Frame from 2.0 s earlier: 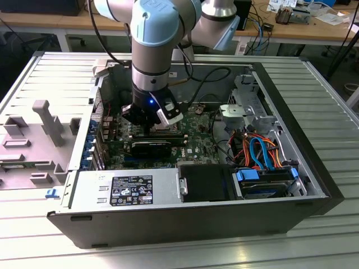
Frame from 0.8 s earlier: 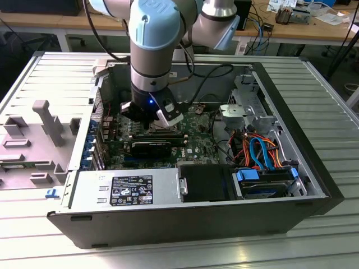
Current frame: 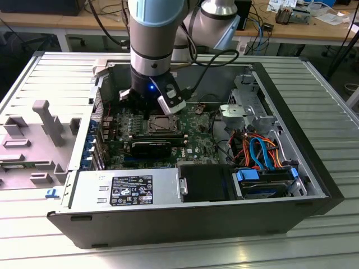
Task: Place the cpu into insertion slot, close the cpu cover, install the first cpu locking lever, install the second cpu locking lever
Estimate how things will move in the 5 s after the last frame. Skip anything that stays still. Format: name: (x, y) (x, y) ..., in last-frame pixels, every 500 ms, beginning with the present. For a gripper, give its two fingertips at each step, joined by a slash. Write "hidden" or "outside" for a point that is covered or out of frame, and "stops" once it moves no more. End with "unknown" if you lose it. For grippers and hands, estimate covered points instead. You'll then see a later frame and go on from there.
gripper: (147, 118)/(146, 118) (150, 117)/(150, 117) (152, 119)/(152, 119) (152, 121)/(152, 121) (152, 123)/(152, 123) (152, 126)/(152, 126) (153, 128)/(152, 128) (152, 129)/(152, 129) (150, 130)/(150, 130) (149, 132)/(149, 132) (148, 134)/(148, 134)

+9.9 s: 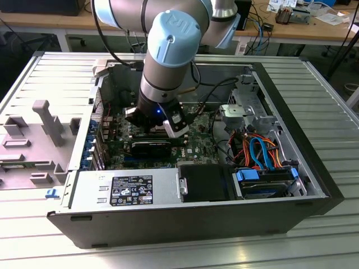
gripper: (147, 131)/(147, 131) (151, 130)/(151, 130) (159, 129)/(159, 129) (164, 126)/(164, 126) (164, 126)/(164, 126) (164, 132)/(164, 132) (165, 128)/(164, 128) (165, 123)/(165, 123) (164, 121)/(164, 121) (161, 116)/(161, 116) (157, 113)/(156, 113)

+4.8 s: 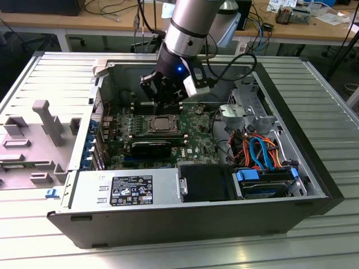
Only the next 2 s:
gripper: (158, 114)/(158, 114) (156, 112)/(156, 112) (157, 112)/(156, 112) (163, 113)/(163, 113) (170, 113)/(170, 113)

